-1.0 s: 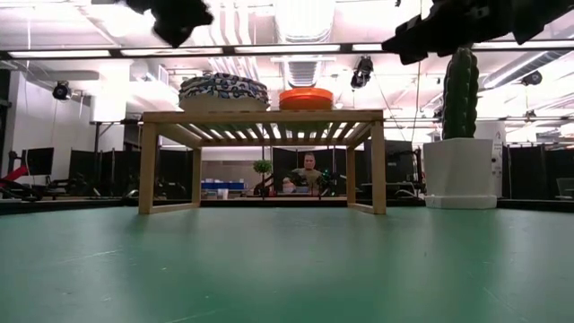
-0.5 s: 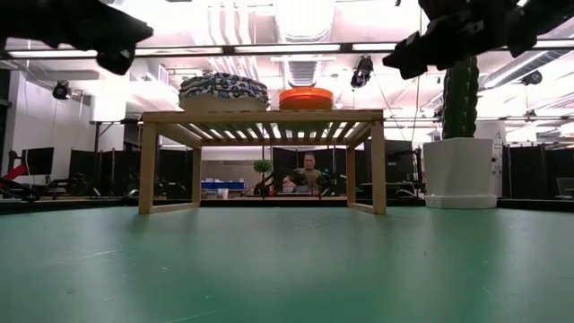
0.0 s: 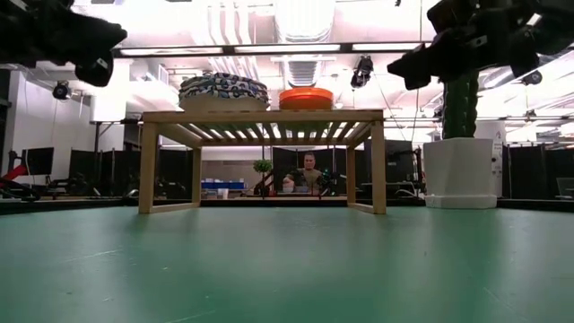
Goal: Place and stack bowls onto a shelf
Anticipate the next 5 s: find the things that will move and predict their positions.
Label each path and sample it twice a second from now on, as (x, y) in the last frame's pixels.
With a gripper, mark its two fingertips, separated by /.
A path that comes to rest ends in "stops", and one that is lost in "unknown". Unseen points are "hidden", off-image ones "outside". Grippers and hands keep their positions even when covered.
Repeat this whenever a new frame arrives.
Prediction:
robot's left gripper: (122, 33)/(119, 29) (131, 69)/(127, 67) (133, 72)/(130, 69) (134, 73)/(131, 70) (137, 74)/(135, 71) stops
robot's right gripper: (391, 61)/(386, 63) (409, 66)/(405, 68) (427, 60)/(423, 62) (442, 62)/(437, 65) (449, 71)/(444, 74) (452, 69)/(447, 71) (446, 73)/(442, 76) stops

